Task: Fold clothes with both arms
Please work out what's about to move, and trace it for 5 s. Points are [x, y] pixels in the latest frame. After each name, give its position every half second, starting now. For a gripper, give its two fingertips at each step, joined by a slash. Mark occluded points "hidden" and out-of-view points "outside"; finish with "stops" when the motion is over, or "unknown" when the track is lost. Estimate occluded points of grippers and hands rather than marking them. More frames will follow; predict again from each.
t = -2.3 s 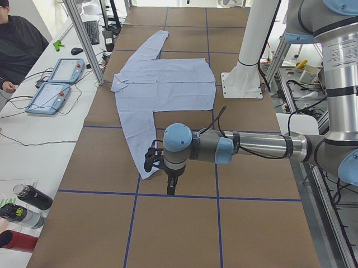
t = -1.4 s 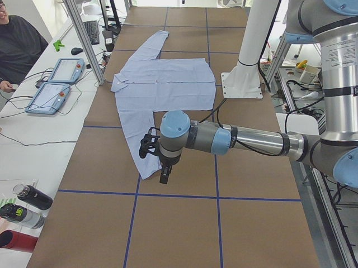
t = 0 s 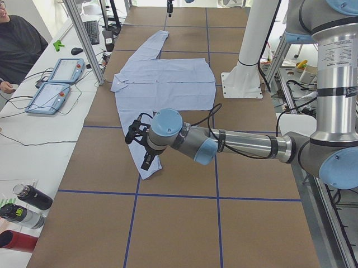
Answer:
robot's right gripper: [168, 18]/[167, 14] [164, 25]/[164, 21] [165, 30]/[165, 27] [166, 34]/[166, 31] [166, 34]/[166, 33] [164, 33]/[164, 32] [153, 38]/[153, 38] [146, 53]/[146, 52] [145, 67]/[145, 66] [149, 76]/[149, 76] [149, 82]/[149, 81]

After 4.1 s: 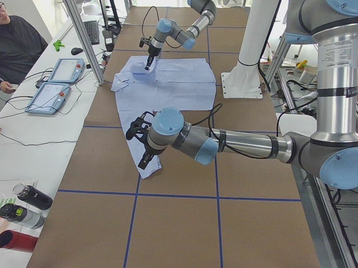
robot's left gripper: [143, 164]/[154, 147] [143, 165]/[154, 147] [143, 164]/[154, 147] [144, 165]/[154, 147] [142, 162]/[151, 143] [140, 162]/[150, 144] [138, 169]/[145, 152] [144, 175]/[148, 158] [150, 174]/[153, 158] [153, 171]/[155, 156] [154, 172]/[155, 161]
robot's right gripper: [146, 70]/[147, 69] [149, 77]/[149, 77] [148, 84]/[148, 82] [146, 86]/[148, 78] [143, 70]/[145, 62] [148, 47]/[148, 40] [163, 26]/[161, 20] [169, 16]/[167, 11] stops

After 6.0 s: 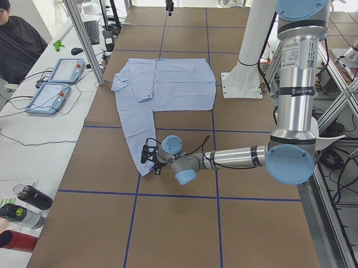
light blue shirt: [158, 96] [159, 94] [160, 91] [162, 88] [163, 86] stops
robot's left gripper: [156, 161]/[156, 161] [153, 137]/[153, 136] [143, 102]/[143, 102] [148, 78]/[148, 78] [148, 62]/[148, 62] [153, 58]/[153, 58] [160, 61]/[160, 61] [169, 57]/[168, 51] [173, 64]/[172, 53] [181, 73]/[182, 62] [195, 84]/[195, 73]
robot's right gripper: [170, 15]/[167, 10] [170, 15]/[167, 10] [170, 15]/[167, 10] [170, 15]/[167, 10] [169, 15]/[167, 10] [169, 15]/[167, 10] [169, 16]/[167, 10] [170, 16]/[167, 11] [170, 16]/[169, 11] [181, 23]/[181, 18] [195, 31]/[196, 27]

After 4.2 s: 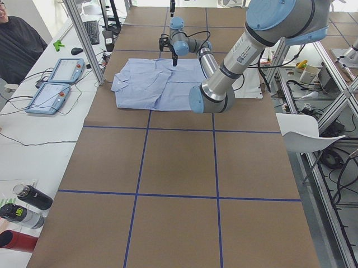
robot's left gripper: [177, 68]/[177, 58] [188, 80]/[189, 69] [200, 89]/[200, 78] [210, 99]/[209, 89] [212, 106]/[210, 97] [211, 105]/[210, 98] [209, 106]/[208, 99] [207, 109]/[207, 101] [207, 109]/[206, 103] stops
robot's right gripper: [174, 18]/[174, 13] [189, 28]/[189, 23] [199, 34]/[199, 29] [204, 41]/[204, 35] stops

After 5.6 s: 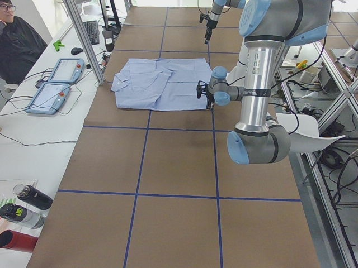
light blue shirt: [164, 85] [164, 85] [164, 84] [164, 84] [164, 84] [164, 84] [164, 84] [164, 84] [164, 84] [167, 84] [172, 82]
robot's left gripper: [208, 109]/[207, 106] [209, 107]/[209, 107] [209, 107]/[209, 107] [209, 105]/[209, 105] [209, 105]/[209, 105] [209, 105]/[209, 105] [209, 105]/[209, 105] [209, 105]/[209, 105] [209, 105]/[209, 105] [209, 105]/[209, 105] [213, 96]/[213, 96]
robot's right gripper: [205, 43]/[205, 37] [205, 44]/[205, 38] [205, 46]/[206, 42] [203, 53]/[203, 51] [202, 55]/[203, 54] [203, 57]/[203, 55] [203, 57]/[204, 56] [204, 58]/[204, 56] [204, 58]/[204, 57] [204, 58]/[204, 58] [205, 55]/[205, 54]

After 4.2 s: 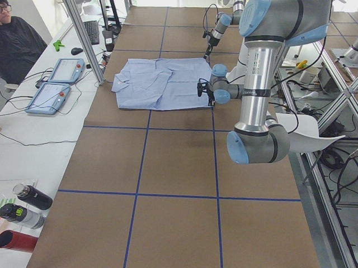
light blue shirt: [164, 84] [169, 83] [174, 82] [176, 83] [175, 87] [169, 88] [167, 87] [165, 87] stops
robot's left gripper: [209, 105]/[209, 105] [210, 102]/[210, 102] [219, 86]/[219, 86] [226, 74]/[226, 74] [198, 83]/[198, 82] [172, 84]/[172, 84] [155, 94]/[155, 94] [149, 102]/[149, 102] [147, 107]/[147, 107] [146, 107]/[146, 107] [144, 107]/[145, 101]
robot's right gripper: [204, 58]/[204, 57] [204, 58]/[204, 58] [209, 47]/[209, 47] [209, 39]/[209, 39] [190, 45]/[190, 45] [170, 41]/[170, 41] [160, 40]/[160, 40] [154, 43]/[154, 43] [152, 47]/[152, 47] [150, 46]/[150, 46] [146, 50]/[148, 48]

